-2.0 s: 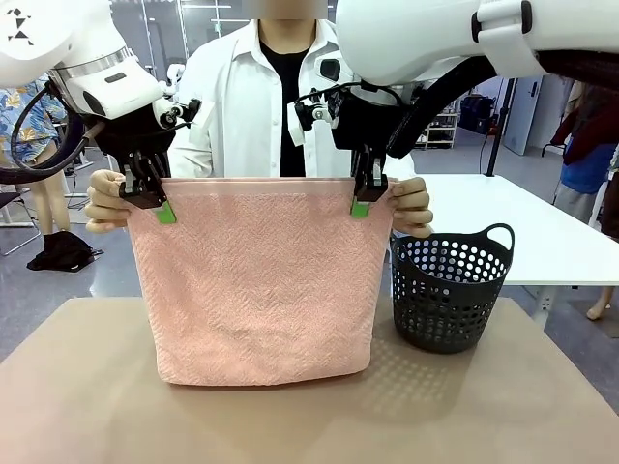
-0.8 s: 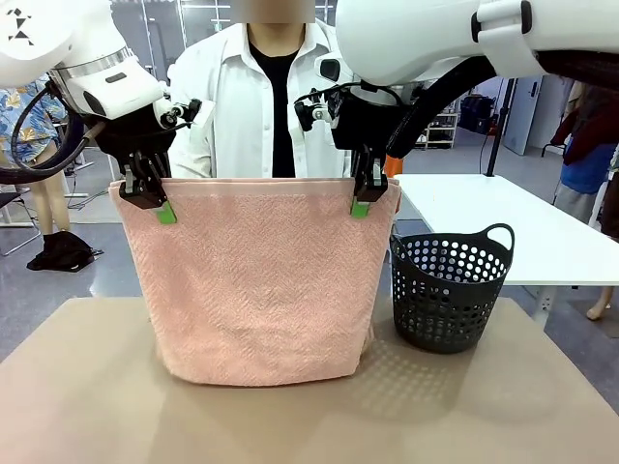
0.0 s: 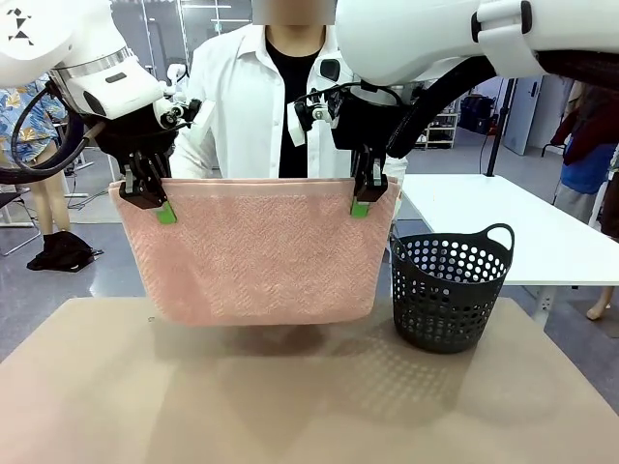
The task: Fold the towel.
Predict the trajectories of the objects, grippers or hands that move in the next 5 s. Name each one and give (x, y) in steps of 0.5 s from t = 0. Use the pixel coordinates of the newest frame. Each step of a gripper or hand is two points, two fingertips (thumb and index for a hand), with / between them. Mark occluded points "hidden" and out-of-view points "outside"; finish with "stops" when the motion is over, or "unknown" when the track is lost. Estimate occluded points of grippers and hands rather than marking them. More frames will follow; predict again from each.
pink towel: (257, 252) (258, 234) (259, 233) (259, 242) (259, 245) (260, 245) (260, 245) (261, 240) (264, 233) (267, 238) (271, 245)
hand on the left: outside outside outside (126, 184)/(113, 198) (122, 187)/(99, 203) (123, 184)/(110, 200) (125, 181)/(121, 197) (130, 178)/(128, 192) (139, 172)/(137, 184) (147, 181)/(142, 194) (155, 192)/(147, 209)
hand on the right: outside (381, 158)/(379, 165) (383, 164)/(382, 171) (387, 175)/(386, 181) (390, 177)/(388, 184) (389, 177)/(387, 185) (389, 177)/(386, 186) (388, 176)/(385, 184) (386, 173)/(383, 180) (381, 186)/(382, 196) (375, 203)/(381, 218)
robot's left gripper: (172, 221)/(173, 219) (172, 221)/(173, 219) (172, 221)/(173, 219) (172, 221)/(173, 219) (173, 221)/(173, 220) (173, 221)/(173, 220) (172, 223)/(174, 218) (166, 228)/(177, 205) (160, 200)/(175, 165) (157, 167)/(170, 127) (171, 186)/(183, 149)
robot's right gripper: (357, 213)/(357, 215) (357, 213)/(357, 215) (357, 213)/(357, 215) (357, 213)/(357, 215) (357, 214)/(357, 215) (357, 214)/(357, 215) (357, 214)/(357, 215) (356, 199)/(360, 222) (358, 174)/(363, 203) (357, 137)/(364, 172) (354, 155)/(360, 187)

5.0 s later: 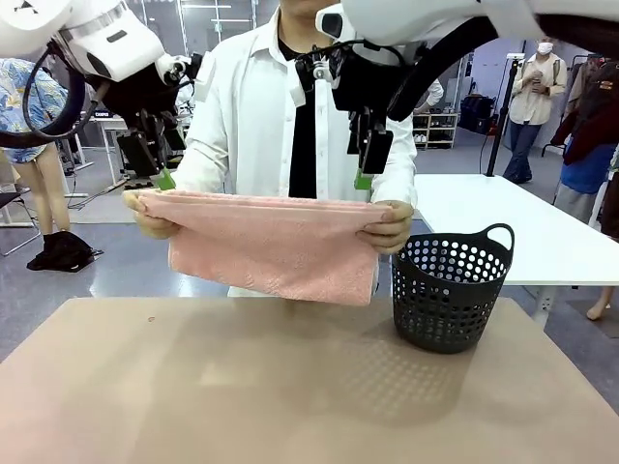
pink towel: (271, 245) (269, 259) (267, 286) (265, 332) (264, 348) (258, 347) (241, 354) (277, 358) (288, 359) stops
hand on the left: (155, 192)/(147, 209) (157, 220)/(145, 237) (164, 259)/(149, 273) (179, 313)/(163, 319) (191, 332)/(170, 336) (196, 323)/(172, 328) (193, 306)/(173, 310) (300, 315)/(291, 335) (330, 315)/(325, 339) (321, 311)/(318, 338) (307, 314)/(307, 345)
hand on the right: (375, 203)/(381, 218) (371, 228)/(377, 244) (362, 261)/(372, 278) (345, 307)/(366, 323) (338, 326)/(361, 338) (334, 326)/(354, 338) (327, 323)/(341, 343) (328, 318)/(335, 336) (332, 313)/(337, 331) (347, 291)/(353, 306) (369, 260)/(378, 268)
robot's left gripper: (171, 186)/(183, 149) (174, 198)/(186, 163) (173, 198)/(186, 163) (132, 142)/(140, 104) outside outside outside stops
robot's right gripper: (354, 155)/(360, 187) (357, 168)/(363, 199) (357, 169)/(363, 199) (390, 123)/(394, 156) (549, 86)/(547, 116) (599, 130)/(590, 161) stops

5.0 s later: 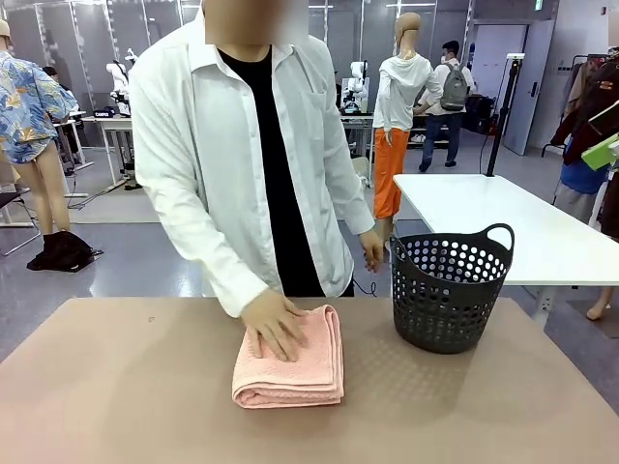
black perforated basket: (449, 289) (449, 289) (449, 289) (449, 289) (448, 288) (442, 284) (417, 222) (471, 186) (486, 185) stops
hand on the left: (307, 314)/(307, 345) (231, 309)/(231, 323) (255, 285)/(252, 292) (277, 287)/(271, 294) (290, 284)/(286, 292) (278, 282)/(273, 290) (366, 197)/(384, 234) (439, 173)/(459, 189) (455, 177)/(458, 190) (397, 244)/(383, 248) (410, 263)/(393, 268)
hand on the right: (369, 260)/(378, 268) (367, 274)/(372, 281) (367, 286)/(373, 291) (397, 277)/(402, 284) (457, 237)/(468, 241) (436, 243)/(448, 241) (397, 193)/(406, 192) (434, 170)/(441, 170) (457, 166)/(460, 166) (459, 163)/(460, 174) (441, 187)/(445, 193)
robot's left gripper: outside outside outside outside outside outside outside outside outside outside (81, 294)/(58, 282)

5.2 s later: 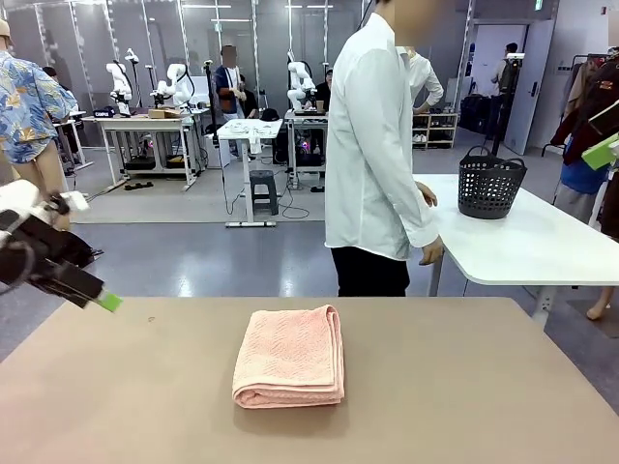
pink towel: (289, 359) (289, 359) (289, 359) (289, 359) (289, 359) (289, 359) (289, 359) (289, 359) (290, 359) (297, 359) (303, 360)
hand on the left: (439, 253)/(426, 262) (394, 271)/(377, 276) (374, 269)/(359, 275) (355, 267)/(341, 273) (352, 256)/(339, 262) (359, 242)/(348, 248) (362, 242)/(349, 248) (366, 239)/(353, 245) (366, 239)/(353, 245) (369, 245)/(357, 252) (373, 253)/(360, 260)
hand on the right: (430, 203)/(436, 203) (412, 219)/(419, 218) outside outside outside outside outside outside outside outside outside
robot's left gripper: (111, 306)/(86, 299) (156, 327)/(127, 329) (156, 328)/(127, 329) (166, 332)/(136, 336) (221, 340)/(191, 352) (240, 331)/(215, 345) (255, 332)/(235, 352) (264, 335)/(245, 356) (272, 342)/(264, 353) (271, 347)/(268, 351) (274, 348)/(272, 352)

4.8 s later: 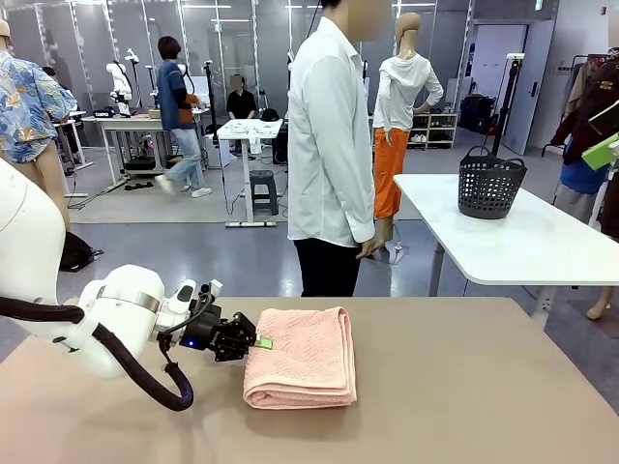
pink towel: (301, 359) (308, 362) (296, 361) (258, 358) (167, 352) (96, 347) (81, 357) (78, 361) (76, 365) stops
hand on the left: (371, 249)/(359, 256) (376, 259)/(363, 265) (380, 260)/(367, 266) (380, 259)/(367, 265) (380, 255)/(368, 261) (379, 249)/(367, 254) (373, 245)/(359, 251) (370, 243)/(357, 249) (368, 241)/(354, 246) (363, 239)/(350, 244) (363, 236)/(350, 242)
robot's left gripper: (273, 347)/(270, 351) (278, 350)/(276, 353) (276, 350)/(273, 353) (241, 336)/(238, 339) (153, 322)/(151, 325) (74, 319)/(71, 322) (61, 332)/(54, 340) (58, 324)/(41, 339) (54, 310)/(30, 327) (51, 307)/(25, 325) (49, 310)/(23, 328)

